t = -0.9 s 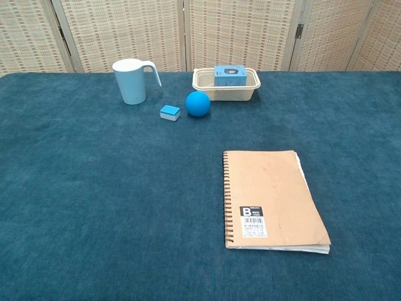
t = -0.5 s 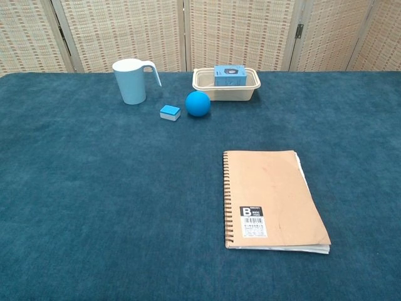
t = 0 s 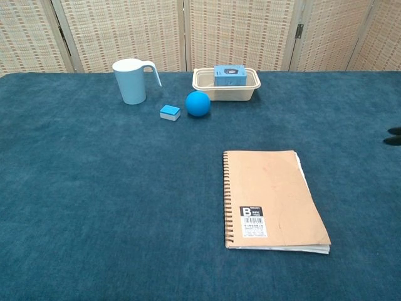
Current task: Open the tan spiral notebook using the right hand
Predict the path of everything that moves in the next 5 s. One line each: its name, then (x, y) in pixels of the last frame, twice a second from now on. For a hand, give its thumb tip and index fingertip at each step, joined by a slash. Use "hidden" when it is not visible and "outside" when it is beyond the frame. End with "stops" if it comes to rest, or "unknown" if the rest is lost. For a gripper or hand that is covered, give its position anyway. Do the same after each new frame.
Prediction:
tan spiral notebook: (271, 201) (271, 201) (271, 201) (271, 201) (271, 201) (268, 199) (254, 195) (241, 190) (225, 190) (203, 192) (194, 193)
silver and black robot hand: (400, 216)/(383, 141) (375, 219)/(333, 149) (340, 218)/(302, 157) (325, 213)/(292, 155) (318, 213)/(286, 156) (313, 210)/(284, 152) (292, 197)/(264, 137) (241, 180)/(209, 117) (192, 171)/(159, 109) (165, 166)/(131, 103) (188, 159)/(156, 93)

